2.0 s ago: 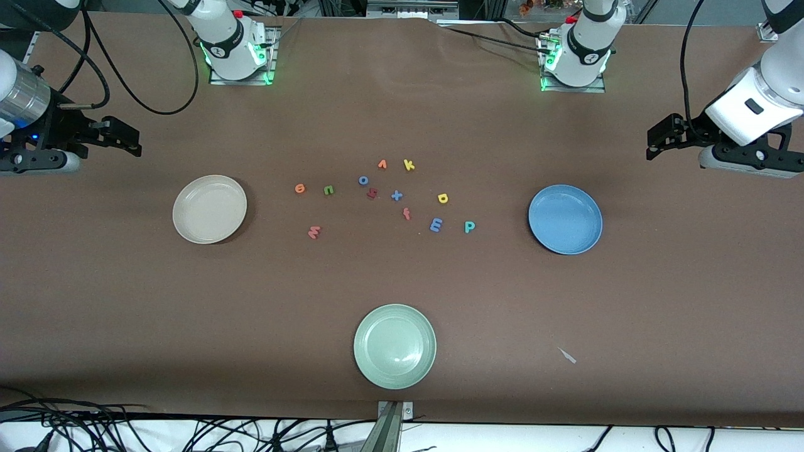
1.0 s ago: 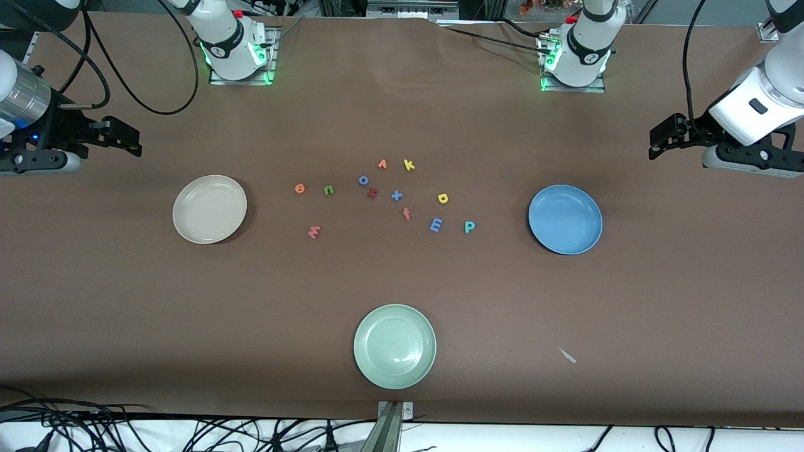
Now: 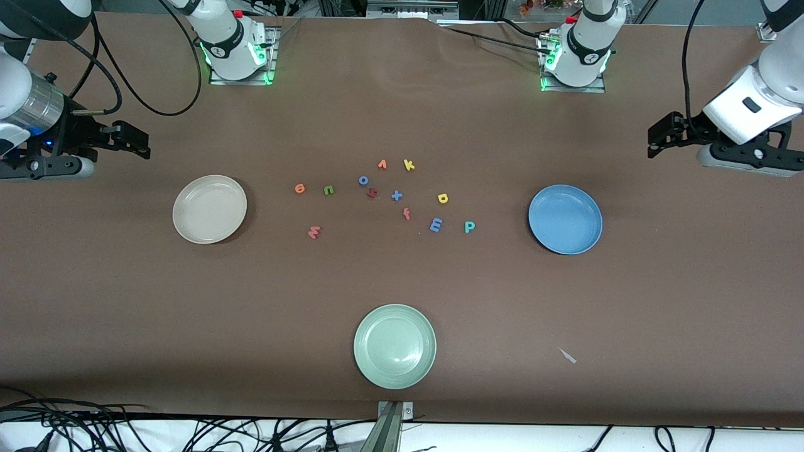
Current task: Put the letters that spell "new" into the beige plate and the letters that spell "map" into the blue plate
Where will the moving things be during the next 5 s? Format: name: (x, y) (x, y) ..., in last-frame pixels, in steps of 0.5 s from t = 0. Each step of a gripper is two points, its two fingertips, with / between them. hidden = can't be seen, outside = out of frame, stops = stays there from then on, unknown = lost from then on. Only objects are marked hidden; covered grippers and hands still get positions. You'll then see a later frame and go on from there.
robot's left gripper: (650, 154)/(699, 161) (597, 172)/(642, 183) (522, 201)/(559, 219) (443, 207)/(477, 221) (429, 219)/(461, 229) (423, 217)/(451, 227) (430, 221)/(439, 224) (450, 222)/(459, 226) (525, 232)/(535, 236) (559, 232)/(568, 237) (557, 226)/(567, 231)
robot's right gripper: (99, 157)/(147, 155) (152, 176)/(197, 168) (213, 218)/(252, 216) (265, 230)/(298, 235) (286, 223)/(317, 229) (294, 225)/(325, 232) (295, 228)/(325, 236) (303, 232)/(322, 237) (309, 235)/(318, 237) (275, 226)/(285, 226) (235, 209)/(245, 208)

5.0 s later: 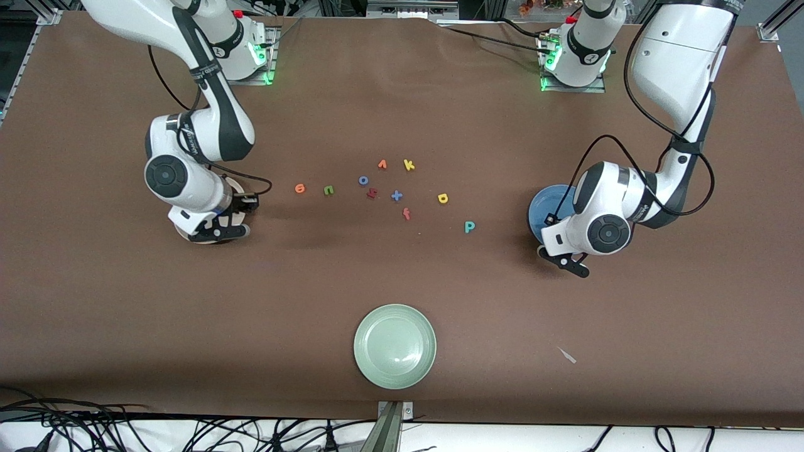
robot's left gripper: (558, 226)/(567, 231) (542, 225)/(570, 240) (491, 217)/(525, 226) (451, 222)/(483, 226) (453, 223)/(480, 225) (462, 225)/(472, 226) (478, 227)/(488, 228) (533, 238)/(543, 240) (556, 222)/(566, 224) (559, 200)/(572, 204) (539, 197)/(572, 206)
robot's right gripper: (237, 210)/(247, 209) (219, 205)/(232, 203) (240, 198)/(274, 195) (264, 190)/(296, 191) (283, 184)/(314, 186) (286, 185)/(313, 186) (290, 188)/(309, 189) (293, 188)/(305, 189) (295, 189)/(304, 190) (249, 195)/(259, 195) (220, 200)/(233, 199)

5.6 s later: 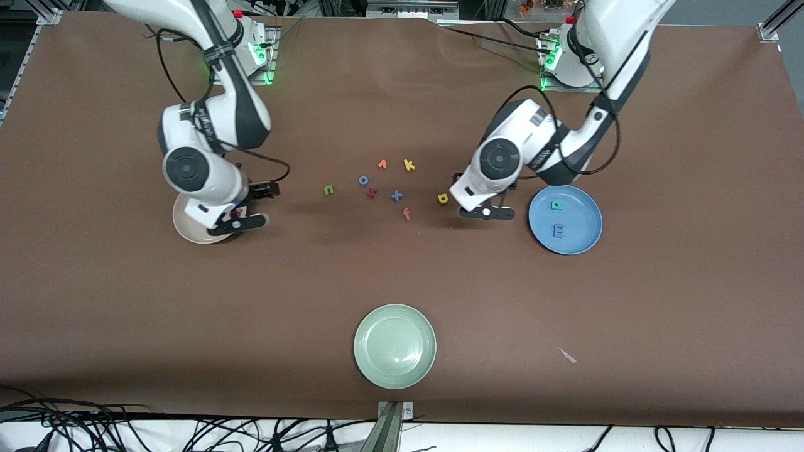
green letter n: (329, 190) (329, 190) hidden hidden hidden hidden hidden hidden hidden (226, 204) (231, 201)
yellow letter a: (442, 197) hidden hidden hidden hidden hidden hidden hidden (544, 217) stops
robot's left gripper: (462, 185)/(496, 186) (434, 194)/(465, 193) (431, 194)/(454, 193) (437, 197)/(447, 197) (459, 197)/(469, 196) (538, 213)/(548, 215) (545, 211)/(555, 214) (540, 213)/(569, 220) (570, 195)/(614, 205) (617, 189)/(670, 194) (620, 173)/(668, 175)
robot's right gripper: (237, 201)/(272, 195) (292, 200)/(325, 194) (310, 195)/(341, 189) (307, 193)/(337, 187) (314, 191)/(336, 187) (318, 190)/(334, 187) (323, 190)/(332, 189) (314, 191)/(323, 190) (236, 199)/(246, 197) (208, 199)/(224, 197) (187, 193)/(225, 186)

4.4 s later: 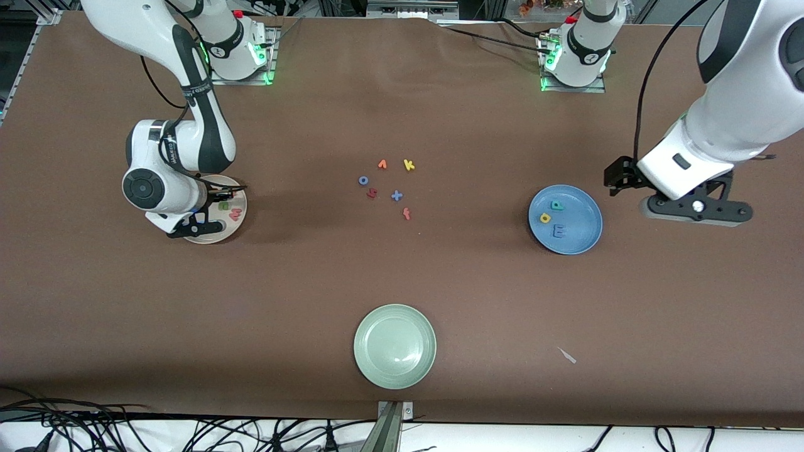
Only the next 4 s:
robot's left gripper: (613, 190)/(666, 196) (617, 176)/(665, 178) (632, 165)/(682, 165) stops
robot's right gripper: (210, 199)/(223, 197) (189, 194)/(227, 188) (168, 183)/(209, 175) (122, 173)/(169, 165) (93, 164)/(142, 158) (80, 164)/(129, 161) stops

